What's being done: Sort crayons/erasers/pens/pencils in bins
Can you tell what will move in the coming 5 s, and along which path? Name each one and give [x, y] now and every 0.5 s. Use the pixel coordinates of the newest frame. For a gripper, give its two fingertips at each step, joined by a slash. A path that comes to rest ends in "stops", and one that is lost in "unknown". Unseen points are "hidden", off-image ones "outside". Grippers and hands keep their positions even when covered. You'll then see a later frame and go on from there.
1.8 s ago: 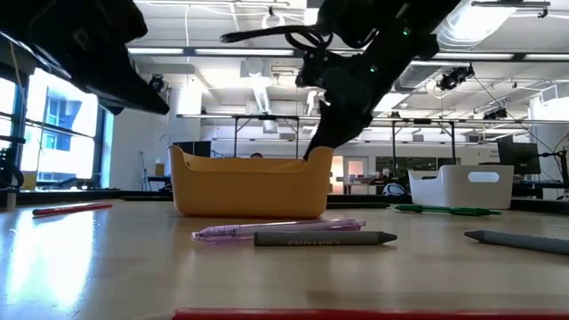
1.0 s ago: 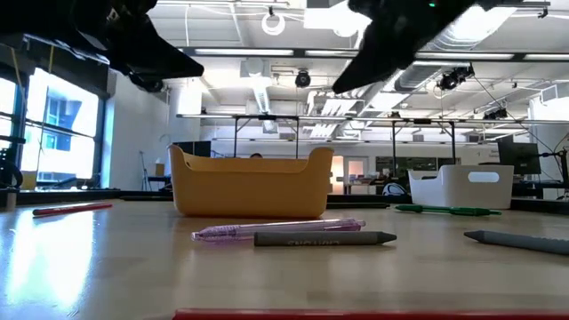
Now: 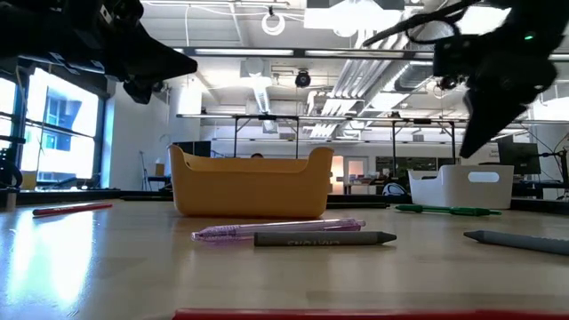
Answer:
green pen: [447, 210] [447, 210] [447, 210] [443, 197] [438, 184] hidden hidden hidden hidden hidden hidden
robot's left gripper: [200, 69]/[200, 69] [199, 70]/[199, 70] [199, 71]/[199, 71] [199, 72]/[199, 72] [199, 72]/[199, 71] [198, 72]/[198, 72] [198, 74]/[198, 74] [198, 74]/[198, 74] [207, 85]/[207, 85] [215, 98]/[215, 98] [215, 103]/[215, 103]
robot's right gripper: [463, 157]/[463, 157] [395, 158]/[396, 159] [425, 195]/[426, 195] [431, 218]/[432, 217] [422, 185]/[422, 185] [434, 154]/[435, 154] [437, 189]/[437, 189] [431, 176]/[439, 173] [432, 151]/[432, 151] [386, 130]/[386, 130] [353, 144]/[353, 144]

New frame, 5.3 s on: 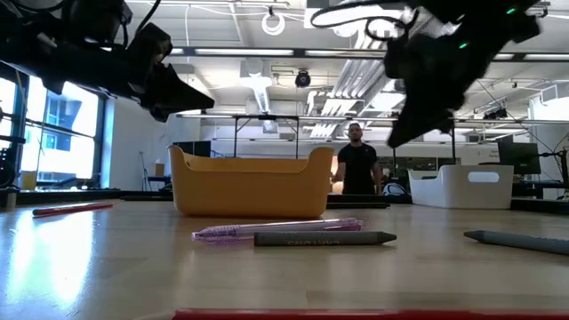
gray crayon: [521, 242] [521, 242] [521, 242] [524, 240] [469, 191] [339, 115] hidden hidden hidden hidden hidden
robot's left gripper: [215, 103]/[215, 103] [215, 101]/[215, 101] [212, 98]/[212, 98] [211, 97]/[211, 97] [210, 96]/[210, 96] [203, 88]/[203, 88] [204, 106]/[204, 106] [205, 108]/[205, 108] [205, 108]/[205, 108] [203, 113]/[203, 113] [204, 117]/[204, 117]
robot's right gripper: [390, 146]/[390, 146] [505, 178]/[505, 178] [545, 211]/[540, 214] [535, 252]/[531, 248] [483, 194]/[481, 194] [330, 112]/[330, 112] [278, 147]/[278, 147] [278, 183]/[279, 183] [278, 169]/[278, 169] [282, 129]/[282, 129] [342, 111]/[342, 111]

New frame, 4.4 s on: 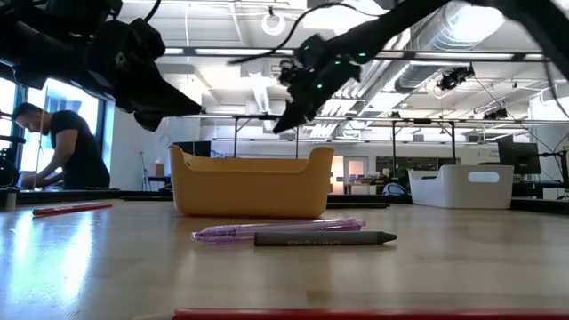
red pencil: [72, 209] [72, 209] [72, 209] [72, 209] [71, 209] [72, 209] [77, 205] [84, 194] [131, 149] [210, 123] [270, 134]
robot's left gripper: [204, 112]/[204, 112] [206, 110]/[206, 110] [125, 149]/[125, 149] [78, 200]/[95, 195] [68, 214]/[80, 211] [65, 216]/[76, 214] [56, 221]/[59, 221] [73, 199]/[73, 199] [105, 150]/[105, 150] [213, 116]/[213, 116] [240, 157]/[240, 157]
robot's right gripper: [275, 133]/[275, 133] [329, 110]/[329, 110] [366, 102]/[366, 102] [369, 109]/[369, 109] stops

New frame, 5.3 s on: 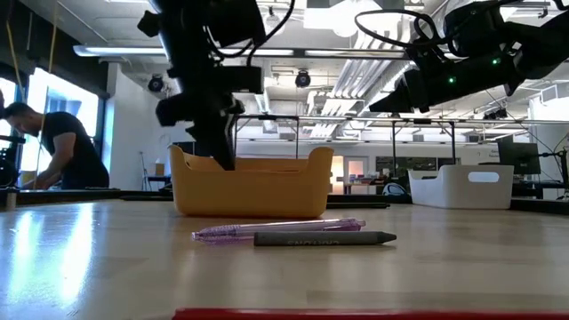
translucent purple pen: [277, 229] [277, 229] [277, 229] [277, 229] [277, 229] [279, 229] [281, 229] [300, 231] [280, 223] [272, 220] [272, 220]
robot's left gripper: [235, 169]/[235, 169] [235, 168]/[234, 169] [233, 115]/[233, 115] [221, 93]/[221, 93] [241, 165]/[242, 163] [237, 223]/[247, 228] [235, 255]/[240, 263] [232, 247]/[231, 248] [240, 134]/[240, 135] [210, 148]/[210, 148] [205, 170]/[204, 168]
robot's right gripper: [369, 110]/[369, 110] [369, 110]/[369, 110] [369, 112]/[369, 112] [369, 112]/[369, 112] [369, 111]/[369, 111] [367, 106]/[367, 106] [367, 104]/[367, 104] [366, 103]/[366, 103] [365, 97]/[365, 97] [374, 101]/[373, 103] [389, 109]/[381, 117]

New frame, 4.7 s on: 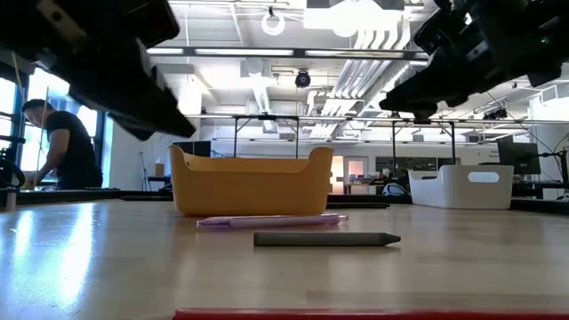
translucent purple pen: [272, 220] [272, 220] [283, 220] [294, 219] [301, 217] [305, 214] [310, 211] [372, 159] [436, 118] [447, 161] hidden
robot's left gripper: [206, 144]/[206, 144] [215, 196]/[214, 196] [231, 234]/[233, 241] [237, 241]/[237, 241] [249, 231]/[249, 231] [253, 224]/[254, 225] [255, 195]/[256, 196] [208, 83]/[209, 82] [201, 94]/[201, 94] stops
robot's right gripper: [385, 100]/[380, 106] [384, 96]/[375, 105] [393, 85]/[383, 93] [387, 159]/[374, 158] [369, 220]/[352, 207] [368, 227]/[361, 224] [369, 226]/[366, 224] [411, 116]/[409, 116] [458, 116]/[461, 115] [454, 166]/[457, 165] [459, 193]/[462, 192]

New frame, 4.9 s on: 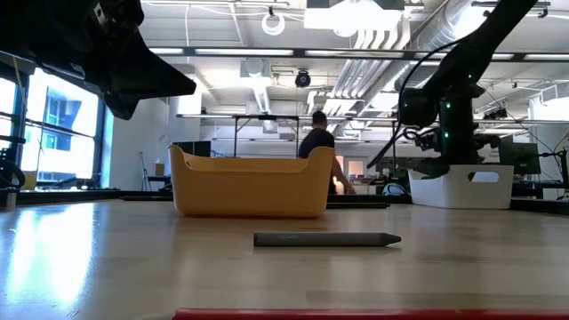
dark gray crayon: [325, 239] [325, 239] [325, 239] [325, 239] [325, 239] [325, 239] [325, 239] [319, 187] [312, 122] hidden hidden
robot's right gripper: [460, 192]/[463, 190] [448, 183]/[456, 179] [419, 127]/[420, 127] [404, 109]/[404, 109] [399, 176]/[386, 181] [393, 206]/[372, 209] [364, 265]/[350, 256] [366, 236]/[364, 235] [333, 91]/[333, 92] [295, 128]/[296, 127] [282, 175]/[283, 175]

